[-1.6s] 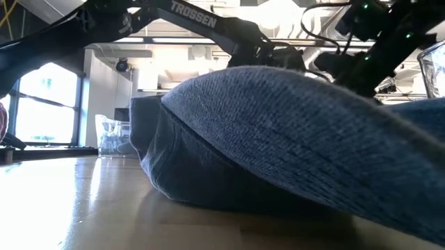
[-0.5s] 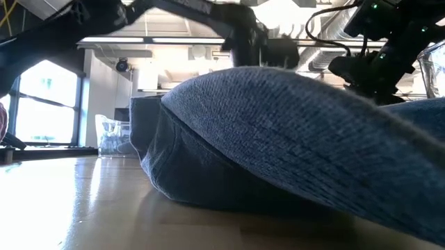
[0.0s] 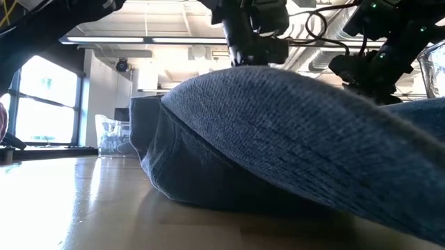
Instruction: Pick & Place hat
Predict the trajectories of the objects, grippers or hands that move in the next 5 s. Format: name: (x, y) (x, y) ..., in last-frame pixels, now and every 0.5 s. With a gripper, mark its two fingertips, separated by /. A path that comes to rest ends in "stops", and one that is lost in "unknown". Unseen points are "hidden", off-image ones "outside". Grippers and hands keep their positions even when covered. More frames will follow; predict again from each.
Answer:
gray-blue cap: hidden hidden hidden hidden hidden hidden hidden hidden (189, 53) (163, 91) (145, 120)
robot's left gripper: (261, 108)/(262, 107) (259, 159)/(262, 159) (251, 157)/(253, 157) (260, 109)/(262, 108) (254, 99)/(256, 98) (191, 102)/(193, 100) (145, 109)/(146, 107) (132, 67)/(133, 64) (119, 51)/(121, 48) stops
robot's right gripper: (340, 126)/(341, 127) (341, 117)/(341, 117) (350, 120)/(351, 121) (349, 119)/(352, 123) (348, 63)/(346, 76) (314, 118)/(306, 123) (311, 157)/(309, 155) (224, 43)/(225, 44) (196, 17)/(196, 18) (158, 53)/(159, 55) (148, 77)/(149, 78)

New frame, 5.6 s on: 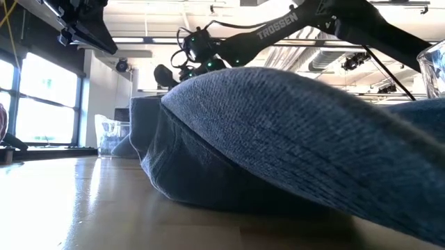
robot's left gripper: (116, 52)/(118, 50) (115, 54)/(117, 51) (111, 63)/(115, 61) (133, 75)/(133, 75) (145, 108)/(145, 108) (165, 117)/(165, 117) (176, 127)/(176, 127) (163, 88)/(163, 88) (164, 121)/(164, 121) (170, 113)/(170, 113) (171, 129)/(171, 129)
robot's right gripper: (163, 107)/(165, 108) (171, 87)/(179, 93) (164, 109)/(164, 109) (190, 99)/(190, 100) (194, 53)/(194, 53) (201, 21)/(201, 21) (201, 20)/(201, 20) (212, 18)/(212, 18) (213, 11)/(213, 11) stops

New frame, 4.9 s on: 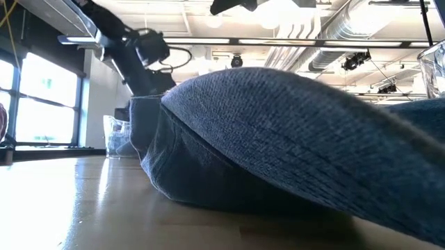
maroon cap: (2, 123) (2, 123) (2, 123) (3, 124) (3, 125) (33, 106) (254, 17) (284, 14) (282, 14) (271, 3) (270, 3)
robot's left gripper: (167, 124)/(167, 124) (176, 94)/(176, 94) (112, 60)/(112, 60) outside outside outside outside outside outside outside outside
robot's right gripper: (213, 11)/(213, 12) (220, 26)/(220, 26) (235, 64)/(242, 76) (253, 37)/(254, 59) (277, 31)/(272, 57) (289, 1)/(279, 26) outside outside/(298, 6) (283, 8)/(283, 9) outside outside

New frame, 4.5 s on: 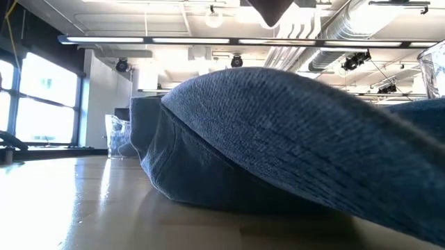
maroon cap: (271, 3) (270, 3) (269, 3) (275, 5) (308, 4) (384, 9) (435, 12) hidden hidden (435, 14) hidden
robot's left gripper: outside outside outside outside outside (217, 26)/(218, 13) (214, 18)/(212, 5) (215, 12)/outside (212, 22)/(209, 9) (210, 26)/(206, 13) (210, 26)/(206, 13)

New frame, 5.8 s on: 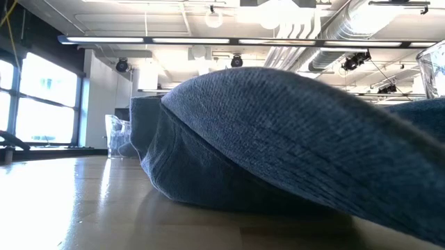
clear plastic bin: (435, 87) (435, 87) (435, 87) (435, 87) (437, 87) (439, 75) (442, 64) (443, 59) stops
robot's left gripper: outside outside outside outside (335, 16)/outside (319, 27)/(319, 14) (300, 21)/(300, 11) (279, 38)/(279, 30) (271, 25)/(271, 18) (245, 22)/(245, 16) (199, 30)/(199, 25)

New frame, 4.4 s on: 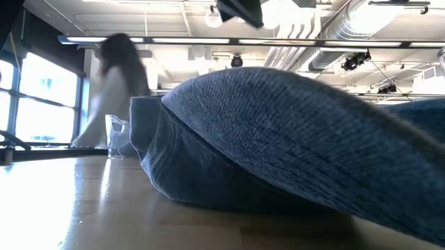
blue denim cap: (285, 147) (285, 147) (285, 147) (285, 147) (285, 147) (285, 147) (277, 146) (220, 141) (181, 136) (178, 130) (174, 124)
robot's left gripper: (257, 27)/(257, 20) (217, 24)/(217, 20) (176, 57)/(179, 53) (148, 114)/(150, 111) (170, 97)/(172, 91) (201, 122)/(209, 91) (220, 140)/(233, 122) (235, 67)/(236, 66) (116, 101)/(117, 101) (154, 51)/(177, 20) (171, 0)/outside
robot's right gripper: outside outside outside outside/(324, 16) (288, 20)/(299, 47) (301, 43)/(311, 59) (308, 26)/(313, 40) (321, 2)/(323, 13) (329, 5)/(329, 13) (325, 11)/(325, 19) (331, 6)/(328, 15)

